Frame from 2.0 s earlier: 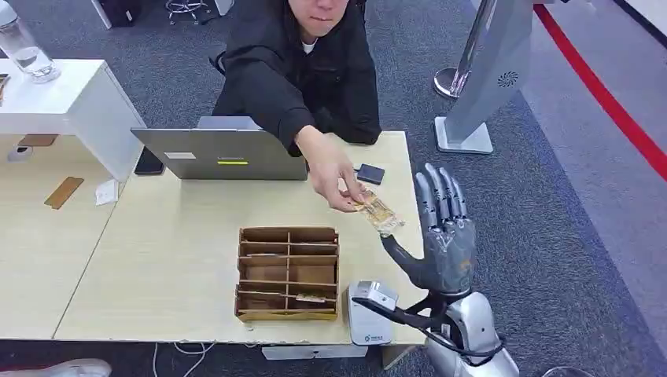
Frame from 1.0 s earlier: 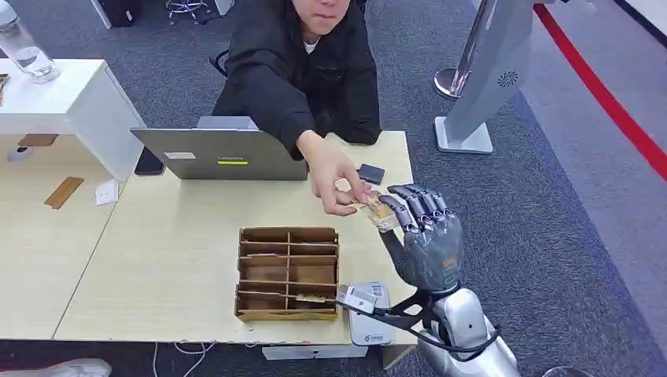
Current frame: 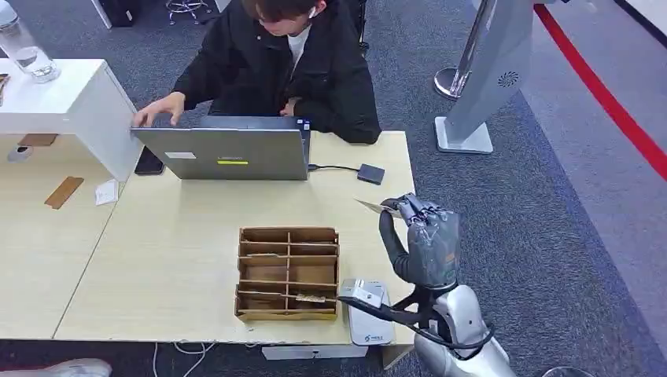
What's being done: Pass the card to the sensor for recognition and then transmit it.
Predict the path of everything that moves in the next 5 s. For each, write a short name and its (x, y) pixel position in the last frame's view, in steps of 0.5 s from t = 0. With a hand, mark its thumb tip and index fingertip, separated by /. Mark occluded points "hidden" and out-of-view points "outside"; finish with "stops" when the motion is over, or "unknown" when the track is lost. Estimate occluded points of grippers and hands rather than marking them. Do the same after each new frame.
yellow printed card: (378, 208) (368, 225) (351, 268) (348, 288) (346, 309) (343, 329) (352, 323) (358, 320) (363, 315) (368, 310) (370, 307)
human hand on the left: (148, 125)/(134, 126) (149, 133)/(138, 150) (152, 133)/(141, 150) (173, 129)/(162, 143) (195, 126)/(182, 136) (216, 122)/(203, 129) (213, 121)/(196, 128) stops
right robot hand: (386, 212)/(382, 203) (375, 228)/(376, 213) (362, 268)/(363, 251) (358, 287)/(360, 269) (355, 307)/(356, 286) (351, 326)/(353, 304) (362, 322)/(360, 300) (369, 318)/(367, 297) (371, 313)/(371, 294) (374, 308)/(375, 290) (373, 305)/(375, 287)

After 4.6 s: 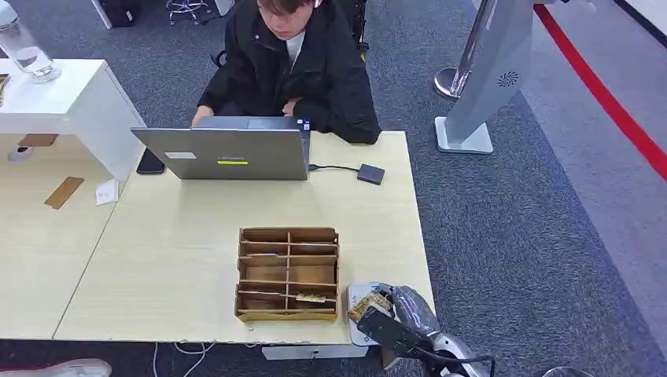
yellow printed card: (369, 309) (370, 306) (371, 303) (372, 302) (371, 303) (371, 302) (376, 286) (379, 263) (378, 235) (366, 199) (361, 187)
human hand on the left: (212, 121)/(194, 129) (212, 121)/(194, 129) (212, 121)/(194, 129) (212, 121)/(194, 129) (212, 121)/(194, 129) (212, 121)/(194, 129) (212, 121)/(194, 129) (212, 121)/(194, 129) (218, 100)/(202, 114) (237, 69)/(230, 91) (287, 110)/(270, 145)
right robot hand: (374, 307)/(376, 290) (373, 304)/(375, 286) (374, 303)/(376, 284) (374, 303)/(376, 283) (373, 302)/(376, 283) (373, 302)/(376, 283) (379, 287)/(384, 270) (384, 263)/(389, 247) (381, 237)/(385, 222) (369, 202)/(368, 182) (363, 191)/(363, 171)

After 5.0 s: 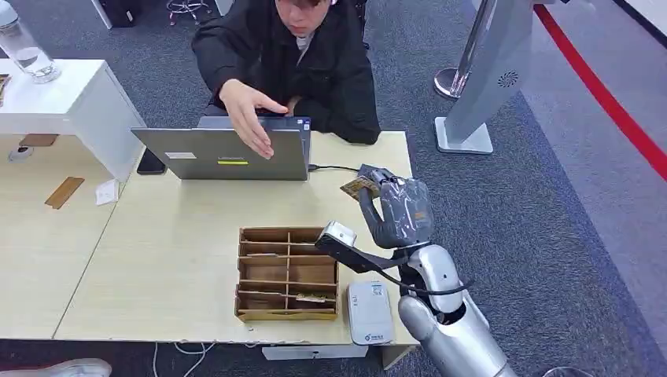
yellow printed card: (361, 187) (355, 166) (345, 150) (282, 128) (206, 104) (190, 109) (197, 114) hidden hidden hidden hidden
human hand on the left: (287, 110)/(270, 145) (341, 138)/(335, 173) (331, 143)/(336, 162) (276, 124)/(272, 135) (214, 100)/(195, 105) (184, 110)/(187, 116) (202, 111)/(194, 116) (220, 111)/(213, 120) stops
right robot hand: (363, 191)/(363, 171) (357, 170)/(359, 154) (342, 156)/(345, 140) (317, 174)/(334, 130) (289, 199)/(324, 121) (283, 238)/(312, 148) (277, 256)/(307, 163) (278, 283)/(300, 201) (293, 287)/(301, 215) (304, 282)/(303, 218) (310, 276)/(299, 212)

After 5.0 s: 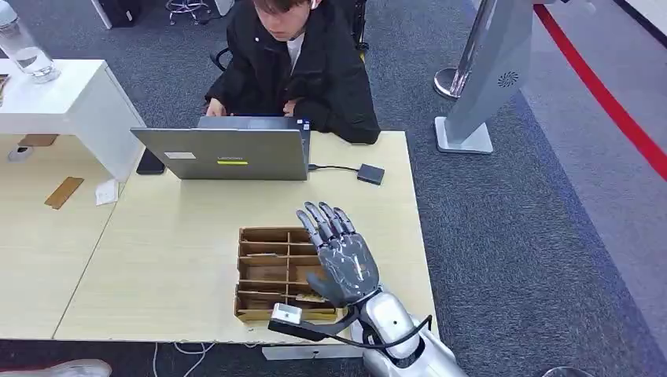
right robot hand: (310, 276)/(299, 212) (308, 275)/(300, 212) (310, 270)/(299, 209) (311, 266)/(297, 206) (310, 264)/(297, 208) (310, 261)/(298, 214) (310, 260)/(301, 225) stops

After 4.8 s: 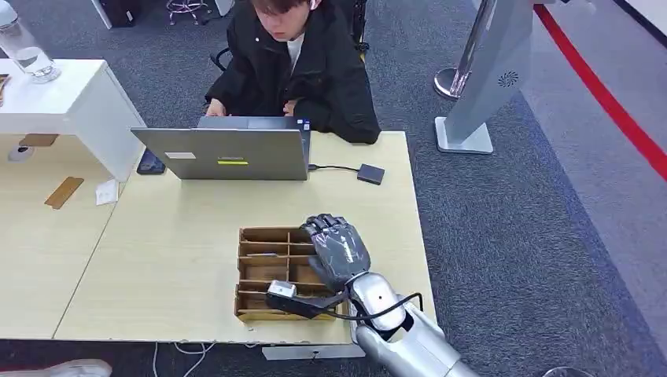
yellow printed card: hidden hidden hidden hidden hidden hidden (227, 100) (221, 72) (249, 124) (267, 150) (270, 147)
yellow printed card: (314, 246) (314, 245) (314, 244) (314, 241) (313, 234) (312, 227) (311, 219) (314, 210) (296, 168) (287, 153) (282, 149)
human hand on the left: (217, 110)/(211, 120) (218, 110)/(211, 120) (218, 110)/(211, 120) (220, 110)/(212, 119) (223, 106)/(217, 114) (227, 102)/(222, 109) (229, 94)/(224, 100) (225, 69)/(218, 74) (250, 101)/(244, 132) (281, 128)/(271, 167) (294, 136)/(276, 171)
right robot hand: (310, 259)/(302, 227) (308, 254)/(303, 229) (306, 249)/(303, 230) (304, 243)/(303, 230) (301, 235)/(300, 222) (299, 226)/(298, 215) (298, 218)/(296, 208) (301, 211)/(299, 202) (289, 177)/(284, 164) (282, 161)/(277, 145) (278, 157)/(274, 140)

